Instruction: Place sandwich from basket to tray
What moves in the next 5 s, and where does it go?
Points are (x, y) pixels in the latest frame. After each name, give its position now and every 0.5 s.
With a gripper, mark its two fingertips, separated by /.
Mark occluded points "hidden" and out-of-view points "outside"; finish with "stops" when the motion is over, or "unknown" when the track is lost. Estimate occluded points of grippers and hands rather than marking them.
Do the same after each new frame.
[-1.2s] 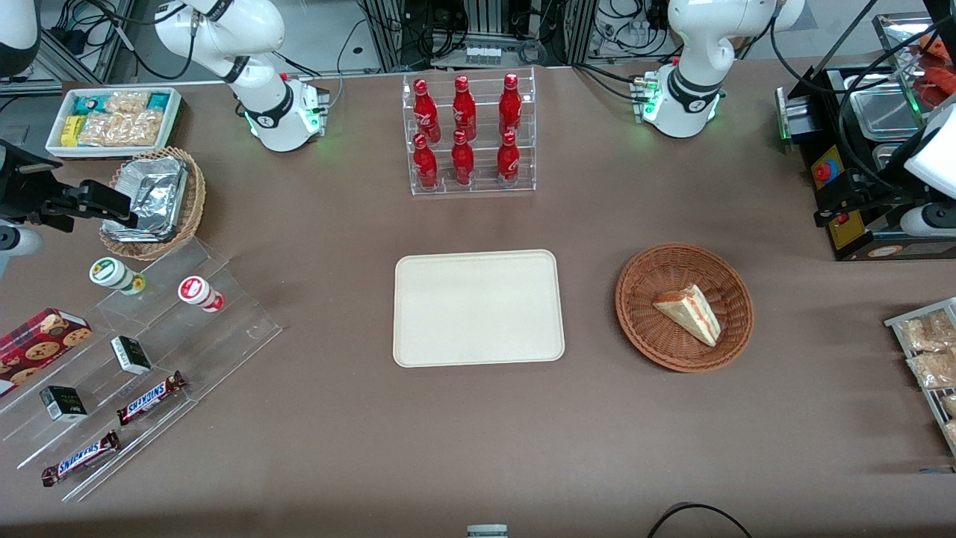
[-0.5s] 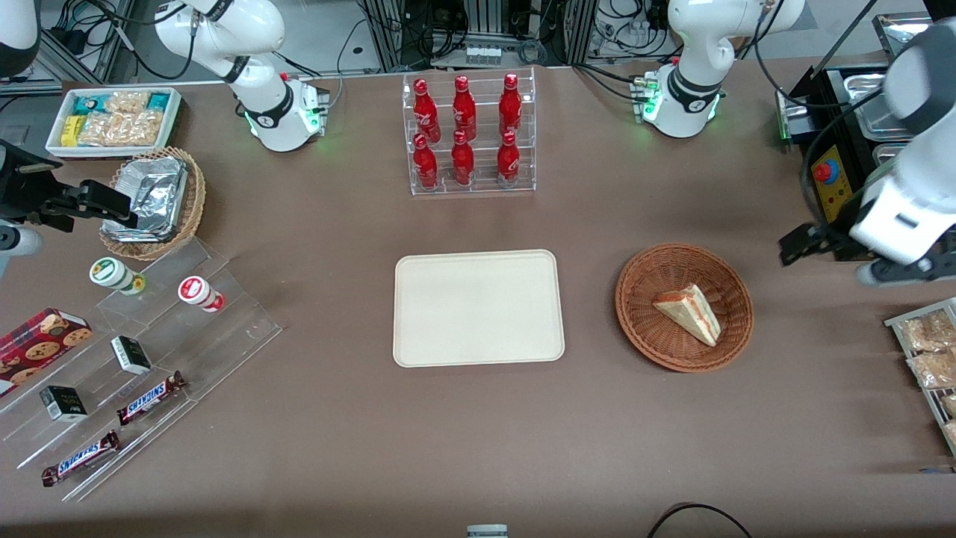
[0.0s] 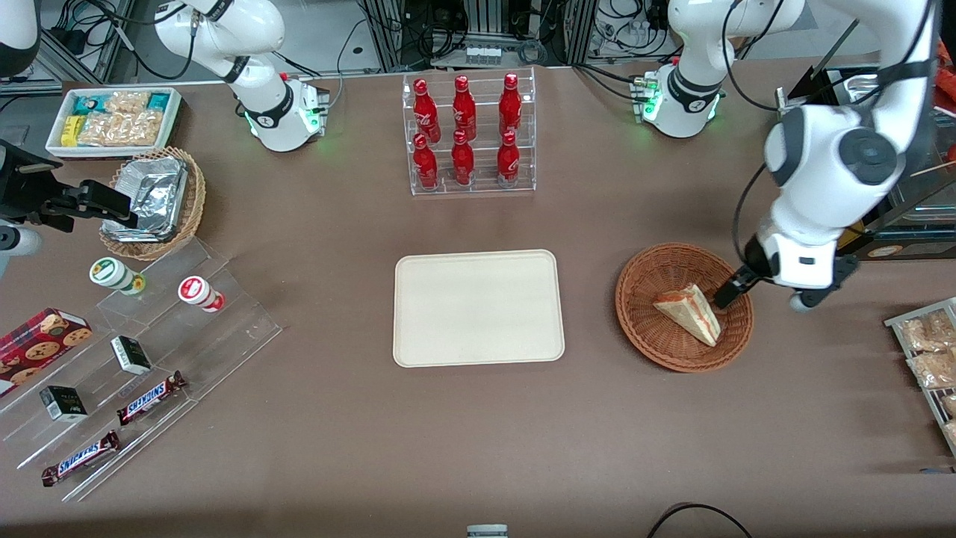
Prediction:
triangular sandwich: (689, 314) (689, 314) (693, 315) (684, 313) (624, 306) (531, 305) (472, 306) stops
gripper: (722, 303)/(754, 277) (686, 313)/(710, 286) (678, 317)/(695, 297) (712, 303)/(721, 294) (591, 287)/(600, 283) (486, 287)/(494, 287) (472, 291)/(479, 291) (465, 297)/(479, 296) (449, 289)/(493, 284) (550, 253)/(600, 234) (699, 211)/(754, 193)

